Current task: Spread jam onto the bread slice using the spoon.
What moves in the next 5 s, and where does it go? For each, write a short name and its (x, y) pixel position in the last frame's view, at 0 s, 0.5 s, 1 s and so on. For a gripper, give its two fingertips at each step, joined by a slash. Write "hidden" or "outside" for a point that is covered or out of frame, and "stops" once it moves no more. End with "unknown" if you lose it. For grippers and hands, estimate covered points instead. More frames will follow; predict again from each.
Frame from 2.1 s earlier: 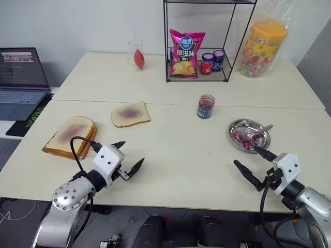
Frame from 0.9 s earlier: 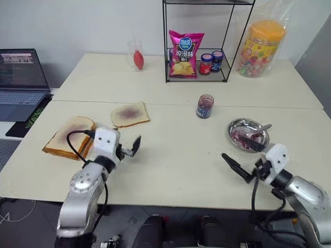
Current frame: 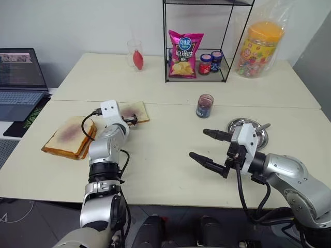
bread slice: (130, 115) (127, 115) (128, 114) (130, 115) (141, 124) (174, 151) (184, 159) (183, 159) (183, 159) stops
left gripper: (117, 112)/(135, 115) (112, 112)/(123, 110) (114, 114)/(122, 114) (118, 117)/(122, 116) (130, 127)/(132, 128) (161, 143)/(160, 145) (171, 151)/(170, 153) (170, 149)/(170, 160) (170, 146)/(170, 168) (175, 143)/(176, 173) (181, 143)/(182, 174)
right gripper: (203, 131)/(189, 153) (209, 118)/(193, 137) (208, 117)/(192, 137) (210, 119)/(194, 139) (217, 129)/(203, 150) (221, 139)/(208, 162) (220, 153)/(209, 178) (235, 151)/(221, 171) (250, 148)/(232, 163) (272, 137)/(251, 144) (264, 129)/(251, 135)

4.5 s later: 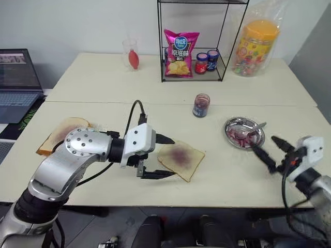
left gripper: (175, 143)/(176, 173) (181, 143)/(182, 174) (188, 144)/(188, 174) (193, 145)/(192, 175) (193, 144)/(193, 175) (193, 144)/(193, 175) (193, 143)/(194, 173) (196, 142)/(197, 172) (198, 141)/(199, 171) stops
right gripper: (272, 137)/(251, 144) (264, 129)/(251, 135) (257, 121)/(251, 126) (249, 114)/(251, 119) (256, 113)/(257, 118) (261, 112)/(262, 118) (261, 110)/(262, 116) (264, 112)/(264, 119) (264, 115)/(264, 122) (261, 115)/(262, 122) (257, 114)/(259, 122)

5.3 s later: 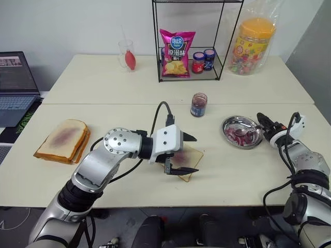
metal spoon: (250, 130) (251, 126) (248, 104) (215, 79) (205, 84) (199, 95) (197, 100) (197, 98) (198, 96) (199, 93) (200, 92)
left gripper: (197, 140)/(199, 170) (197, 140)/(199, 170) (190, 131)/(194, 160) (165, 113)/(178, 134) (160, 97)/(176, 114) (156, 107)/(171, 125) (155, 113)/(170, 131) (155, 114)/(170, 131) (156, 114)/(171, 132) stops
right gripper: (258, 114)/(260, 121) (265, 114)/(266, 120) (261, 83)/(263, 91) (218, 54)/(220, 59) (202, 66)/(204, 70) (195, 79)/(198, 82) (191, 85)/(194, 88) (195, 83)/(198, 86) (198, 80)/(201, 84) (202, 77)/(204, 82) (204, 74)/(206, 80)

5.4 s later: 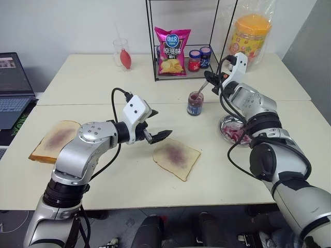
right gripper: (205, 72)/(207, 79) (206, 71)/(208, 77) (209, 72)/(211, 78) (212, 73)/(214, 80) (206, 72)/(208, 78) (202, 71)/(203, 77) (202, 73)/(204, 79) (203, 75)/(204, 81) (204, 77)/(206, 83) (207, 78)/(209, 84) (209, 77)/(211, 83)

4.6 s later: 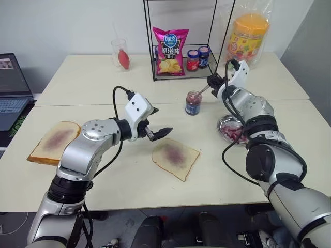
metal spoon: (200, 92) (201, 91) (203, 87) (204, 82) (184, 103) (174, 133) (174, 142) (178, 142) (178, 144) (177, 148) (184, 152)
left gripper: (159, 110)/(173, 128) (159, 109)/(173, 127) (159, 107)/(174, 125) (158, 106)/(172, 124) (140, 127)/(152, 147) (138, 155)/(148, 179) (142, 158)/(152, 183) (145, 154)/(155, 179) (145, 154)/(154, 178) stops
right gripper: (208, 78)/(209, 84) (209, 77)/(211, 83) (212, 73)/(214, 79) (216, 66)/(218, 73) (194, 82)/(196, 89) (176, 112)/(179, 118) (171, 124)/(172, 129) (173, 127)/(170, 130) (177, 129)/(176, 133) (182, 130)/(184, 136) (191, 135)/(194, 141)

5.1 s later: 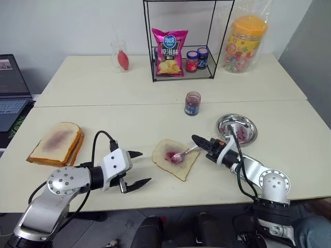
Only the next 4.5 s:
metal spoon: (186, 153) (179, 148) (186, 152) (176, 145) (191, 153) (199, 135) (251, 116) (253, 125) (251, 128) (249, 128)
left gripper: (143, 154)/(152, 178) (143, 154)/(151, 179) (145, 156)/(153, 180) (146, 157)/(154, 181) (146, 158)/(154, 183) (147, 156)/(155, 181) (181, 132)/(186, 160) (204, 124)/(210, 152) stops
right gripper: (192, 136)/(195, 142) (188, 133)/(191, 140) (194, 136)/(197, 142) (185, 130)/(187, 135) (199, 136)/(202, 143) (208, 118)/(211, 125) (267, 102)/(268, 110) (267, 113)/(268, 120) (258, 117)/(260, 123) (257, 117)/(259, 125)

